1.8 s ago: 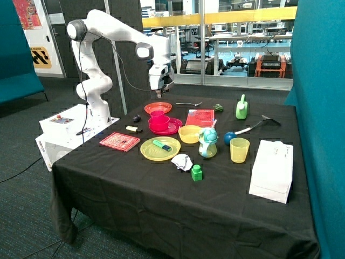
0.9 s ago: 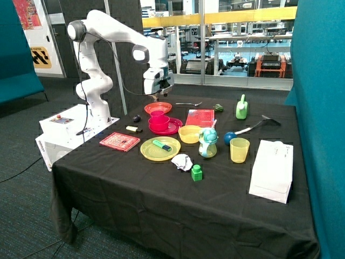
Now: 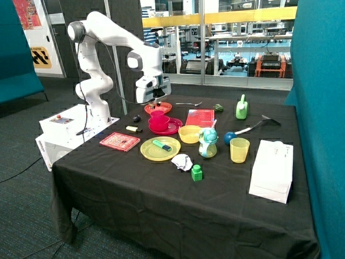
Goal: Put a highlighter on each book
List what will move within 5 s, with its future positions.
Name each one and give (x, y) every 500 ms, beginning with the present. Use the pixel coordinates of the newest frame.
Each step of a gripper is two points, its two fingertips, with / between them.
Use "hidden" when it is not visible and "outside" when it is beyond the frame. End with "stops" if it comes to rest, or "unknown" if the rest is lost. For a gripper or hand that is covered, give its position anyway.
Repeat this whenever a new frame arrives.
gripper: (154, 108)/(158, 106) (154, 115)/(159, 113) (154, 122)/(159, 119) (154, 129)/(159, 127) (152, 135)/(158, 132) (149, 140)/(156, 137) (150, 142)/(156, 139) (152, 142)/(158, 139) (154, 142)/(160, 138) stops

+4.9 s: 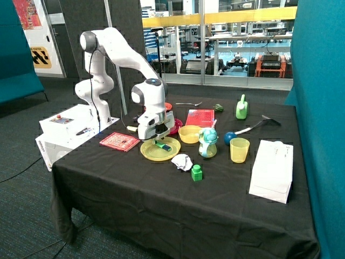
green highlighter: (162, 146) (162, 146) (163, 146) (162, 146) (161, 146) (161, 141) (162, 132) (154, 123) (144, 119) (135, 120) (128, 126)
gripper: (155, 143)/(161, 139) (154, 145)/(161, 141) (154, 146)/(159, 143) (153, 146)/(158, 143) (153, 145)/(157, 143) (154, 142)/(157, 140) (154, 132)/(157, 130) (146, 123)/(149, 121) (137, 118)/(140, 117) (128, 120)/(131, 118) (120, 125)/(124, 124)

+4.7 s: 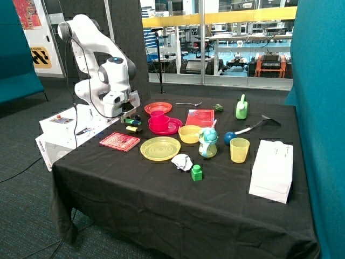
green highlighter: (132, 121) (125, 128) (123, 133) (122, 138) stops
gripper: (125, 121)/(128, 120) (118, 128)/(122, 126) (117, 134)/(120, 132) (116, 137)/(119, 135) (114, 138)/(118, 136) (113, 138)/(122, 133) (115, 131)/(124, 126) (121, 122)/(128, 118) (128, 118)/(133, 115) (131, 120)/(135, 117) (131, 123)/(137, 120)

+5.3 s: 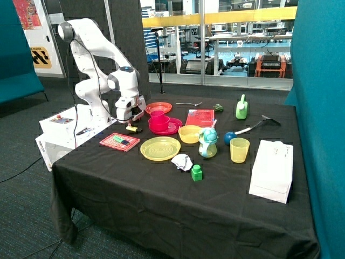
gripper: (132, 125)/(137, 121) (131, 129)/(137, 124) (131, 130)/(137, 126) (131, 131)/(137, 127) (131, 131)/(137, 128) (132, 131)/(136, 129) (132, 130)/(135, 129) (133, 130)/(135, 128) stops

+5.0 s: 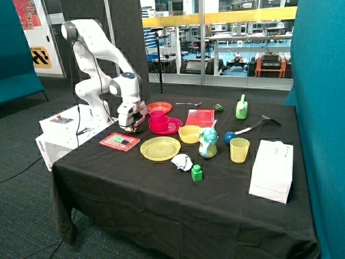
yellow highlighter: (133, 130) (133, 130) (132, 130) (131, 130) (129, 130) (129, 129) (130, 124) (134, 115) (144, 106) (157, 99) (170, 97)
gripper: (134, 130)/(137, 128) (133, 132)/(138, 128) (132, 133)/(138, 128) (133, 132)/(137, 129) (133, 133)/(137, 130) (134, 133)/(137, 130) (134, 128)/(137, 126) (138, 118)/(140, 116) (146, 107)/(147, 106) (161, 99)/(161, 98) (176, 97)/(176, 96)

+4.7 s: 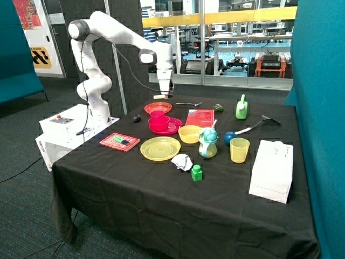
yellow highlighter: (163, 97) (175, 98) (187, 100) (191, 104) (194, 108) (195, 111) (196, 113) stops
gripper: (167, 98)/(167, 96) (182, 98)/(182, 96) (191, 101)/(191, 100) (195, 105)/(195, 104) (198, 109)/(198, 107) (199, 112)/(199, 111) (201, 114)/(201, 113) (201, 115)/(201, 113) (201, 115)/(201, 113) (199, 113)/(199, 110) (195, 107)/(194, 104)

